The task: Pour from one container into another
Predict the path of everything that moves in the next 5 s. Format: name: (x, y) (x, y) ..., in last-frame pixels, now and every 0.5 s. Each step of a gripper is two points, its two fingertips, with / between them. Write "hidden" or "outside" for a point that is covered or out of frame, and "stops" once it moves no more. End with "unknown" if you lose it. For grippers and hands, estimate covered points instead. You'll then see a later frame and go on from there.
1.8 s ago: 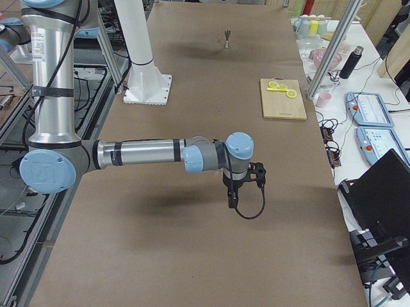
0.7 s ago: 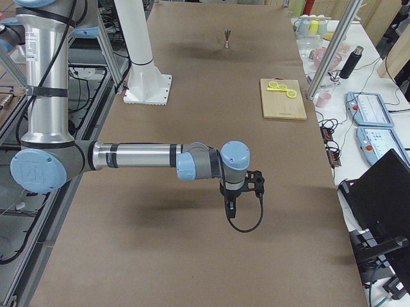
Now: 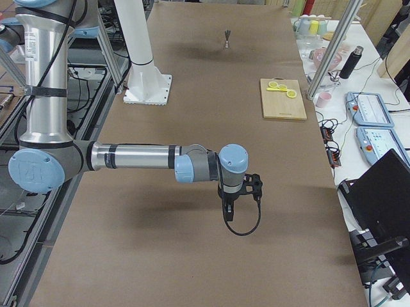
robot's left gripper: outside/(225, 1) outside/(229, 1) outside outside outside/(245, 4) outside/(250, 3) (249, 1)/(252, 7) (246, 5)/(250, 11) (239, 14)/(242, 20) (231, 22)/(233, 27) (228, 27)/(231, 32)
robot's right gripper: (226, 196)/(227, 217) (227, 195)/(228, 217) (228, 194)/(230, 216) (228, 193)/(231, 215) (229, 187)/(231, 208) (222, 178)/(228, 198) (210, 176)/(221, 193) (208, 171)/(222, 185) (213, 168)/(226, 180) (212, 161)/(226, 173) (213, 160)/(226, 172)

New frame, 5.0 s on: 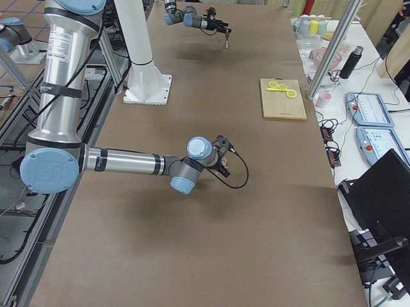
robot's left gripper: (228, 27)/(231, 32) (228, 31)/(231, 37) (229, 35)/(231, 41) (229, 36)/(231, 42) (231, 38)/(232, 41) (231, 39)/(232, 41) (231, 37)/(232, 39) (232, 34)/(232, 35) (231, 38)/(231, 40) (229, 43)/(228, 46) (229, 48)/(228, 50)

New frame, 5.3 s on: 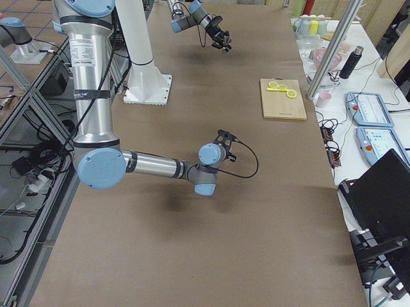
steel jigger: (226, 41) (231, 53) (235, 64) (230, 76) (225, 83) stops
robot's left gripper: (231, 51)/(229, 53) (237, 60)/(234, 61) (239, 74)/(236, 75) (232, 86)/(229, 86) (226, 92)/(222, 93) stops
robot's right gripper: (224, 148)/(232, 152) (231, 127)/(239, 130) (236, 109)/(244, 111) (235, 99)/(243, 101) (230, 98)/(239, 100) (226, 95)/(234, 97) (221, 90)/(229, 93) (216, 91)/(224, 93) (216, 90)/(224, 93) (217, 87)/(225, 90) (217, 86)/(225, 89)

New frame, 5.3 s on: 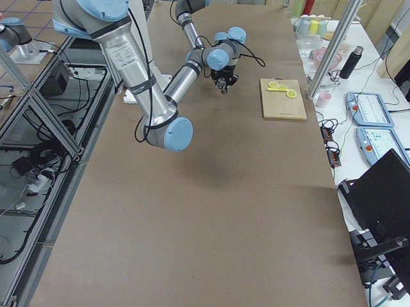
steel jigger: (224, 85) (224, 85) (224, 85) (224, 85) (223, 85) (223, 86) (223, 85) (224, 84) (224, 83) (227, 77) (230, 70)
small clear glass cup: (221, 83) (221, 82) (220, 81) (220, 80) (220, 79) (220, 79) (222, 79) (224, 80) (227, 80) (232, 96) (239, 115)
robot's left gripper: (226, 94)/(222, 94) (226, 94)/(222, 94) (226, 94)/(222, 94) (226, 94)/(223, 94) (226, 94)/(223, 94) (225, 94)/(222, 95) (225, 94)/(222, 95) (225, 94)/(222, 94) (226, 93)/(222, 93) (230, 86)/(226, 87) (234, 76)/(230, 77)
robot's right gripper: (216, 86)/(224, 89) (215, 86)/(223, 89) (215, 85)/(223, 88) (215, 84)/(223, 87) (214, 84)/(223, 87) (214, 84)/(222, 87) (215, 84)/(223, 87) (221, 80)/(229, 82) (224, 80)/(232, 83) (226, 93)/(235, 96) (236, 121)/(245, 125)

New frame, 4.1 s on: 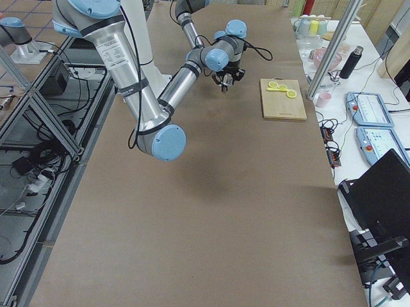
steel jigger: (224, 83) (228, 76) (231, 69) (235, 60) (240, 48) (243, 37) (243, 32) (243, 32) (244, 34) (245, 36) (244, 38)
small clear glass cup: (227, 80) (234, 99) (240, 118) (244, 132) hidden hidden hidden hidden hidden hidden hidden
robot's left gripper: (226, 92)/(223, 93) (231, 84)/(227, 85) (235, 74)/(231, 75) (242, 60)/(239, 62) (246, 50)/(243, 51) (248, 37)/(247, 39) (249, 34)/(248, 36) (248, 33)/(248, 35) (249, 36)/(249, 38) stops
robot's right gripper: (223, 81)/(232, 84) (227, 97)/(236, 100) (239, 126)/(247, 129) (242, 138)/(251, 143) (237, 156)/(245, 161) (233, 164)/(241, 168) (232, 165)/(241, 169) (230, 168)/(239, 173) (229, 170)/(237, 175) (228, 170)/(237, 175) (225, 168)/(239, 176)

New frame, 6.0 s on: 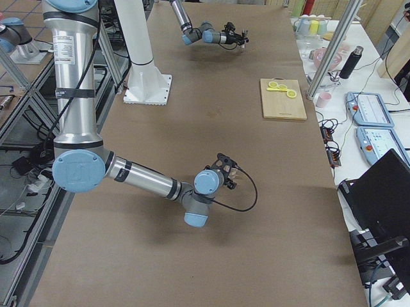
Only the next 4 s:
robot's left gripper: (247, 40)/(248, 41) (247, 40)/(248, 41) (247, 39)/(249, 42) (244, 38)/(249, 44) (244, 37)/(249, 43) (243, 32)/(248, 38) (242, 27)/(246, 33) (239, 23)/(243, 31) (235, 30)/(234, 39)
robot's right gripper: (215, 171)/(231, 181) (212, 188)/(225, 203) (212, 208)/(221, 227) (216, 211)/(220, 233) (218, 202)/(219, 223) (215, 193)/(212, 213) (215, 188)/(212, 209) stops

